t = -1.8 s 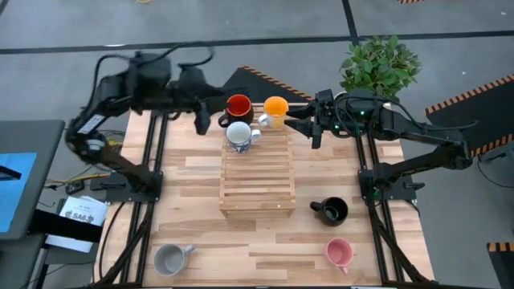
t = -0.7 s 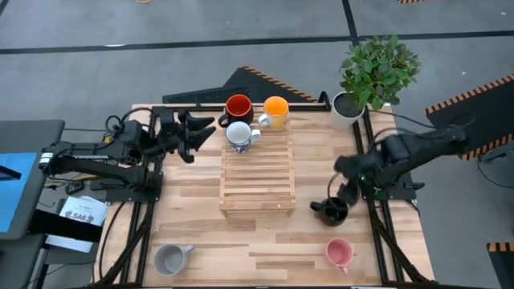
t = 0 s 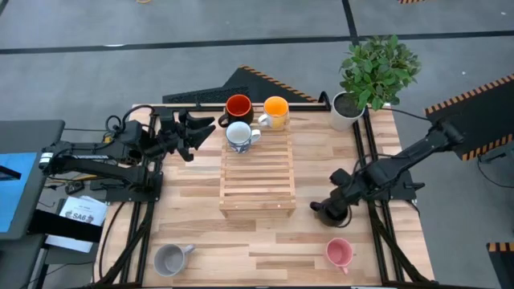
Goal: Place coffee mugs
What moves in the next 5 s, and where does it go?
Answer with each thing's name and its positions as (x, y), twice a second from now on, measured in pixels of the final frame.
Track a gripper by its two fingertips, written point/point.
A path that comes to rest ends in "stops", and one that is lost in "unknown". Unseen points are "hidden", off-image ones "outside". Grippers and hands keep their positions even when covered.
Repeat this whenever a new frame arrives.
black mug: (331, 211) (331, 211) (314, 190) (296, 168) (279, 147) (277, 145) stops
robot's left gripper: (213, 117)/(214, 124) (213, 117)/(214, 125) (213, 117)/(214, 125) (213, 117)/(214, 125) (213, 117)/(214, 125) (213, 117)/(214, 124) (214, 117)/(215, 125) (215, 119)/(216, 127) (219, 132)/(219, 142) (222, 149)/(221, 158) (190, 221)/(187, 229)
robot's right gripper: (336, 204)/(343, 199) (339, 205)/(343, 201) (335, 182)/(336, 181) (297, 143)/(297, 142) (287, 135)/(287, 134) (283, 135)/(285, 130) (292, 128)/(295, 123) (305, 121)/(308, 116) (305, 145)/(307, 140) (300, 150)/(300, 146) (299, 151)/(299, 146)

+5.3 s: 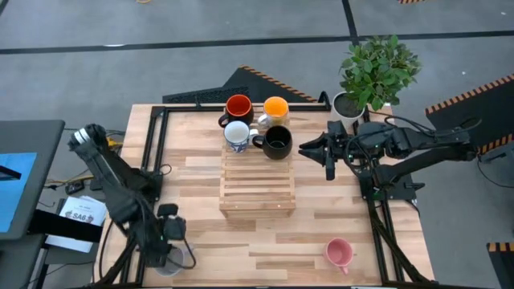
gray mug: (173, 260) (173, 260) (170, 258) (170, 254) (180, 232) (210, 183) (222, 172) (227, 169) (229, 167) stops
robot's left gripper: (179, 238)/(176, 248) (174, 241)/(172, 254) (173, 240)/(173, 253) (175, 243)/(175, 244) (174, 219)/(174, 219) (214, 165)/(214, 165) (226, 159)/(226, 159) (228, 154)/(228, 154) (232, 151)/(231, 153) (234, 151)/(233, 156) (240, 146)/(238, 154)

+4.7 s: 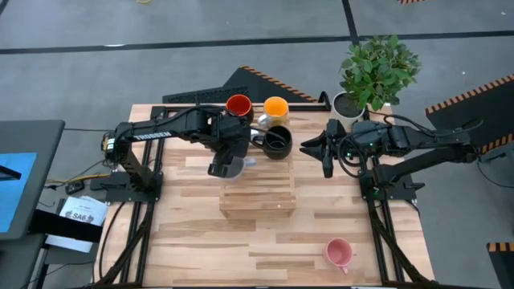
robot's left gripper: (235, 150)/(233, 157) (240, 139)/(238, 148) (210, 147)/(210, 148) (216, 165)/(216, 165) (220, 165)/(220, 165) (219, 149)/(219, 149) (211, 143)/(211, 143) stops
robot's right gripper: (300, 150)/(301, 145) (300, 149)/(301, 144) (300, 149)/(301, 144) (300, 149)/(301, 144) (300, 149)/(301, 144) (315, 174)/(314, 170) (343, 228)/(346, 224) (344, 241)/(348, 237) (343, 239)/(346, 236) (340, 245)/(343, 241) (343, 246)/(344, 244)

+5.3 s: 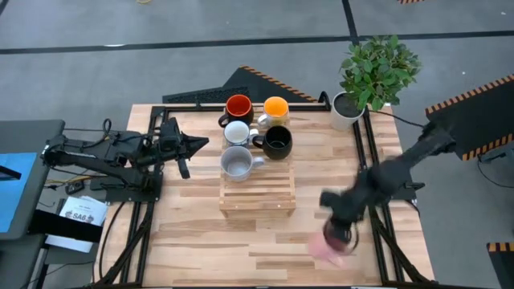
pink mug: (328, 245) (304, 208) (284, 179) (280, 177) stops
robot's left gripper: (209, 139)/(209, 139) (207, 138)/(207, 138) (207, 137)/(207, 137) (207, 137)/(207, 137) (207, 137)/(207, 137) (207, 139)/(207, 139) (210, 147)/(210, 147) (198, 151)/(198, 151) (195, 159)/(195, 159) (198, 164)/(198, 164) (199, 165)/(199, 165)
robot's right gripper: (332, 233)/(333, 232) (298, 168)/(299, 167) (291, 171)/(292, 169) (281, 166)/(288, 160) (302, 154)/(308, 146) (315, 153)/(315, 152) (305, 147)/(305, 147) (299, 155)/(299, 155) (298, 153)/(298, 152) (302, 159)/(302, 158) (312, 165)/(312, 165)

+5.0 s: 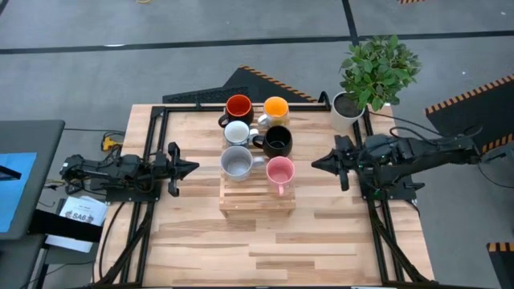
robot's right gripper: (312, 165)/(312, 165) (327, 163)/(327, 163) (326, 171)/(326, 171) (321, 175)/(321, 174) stops

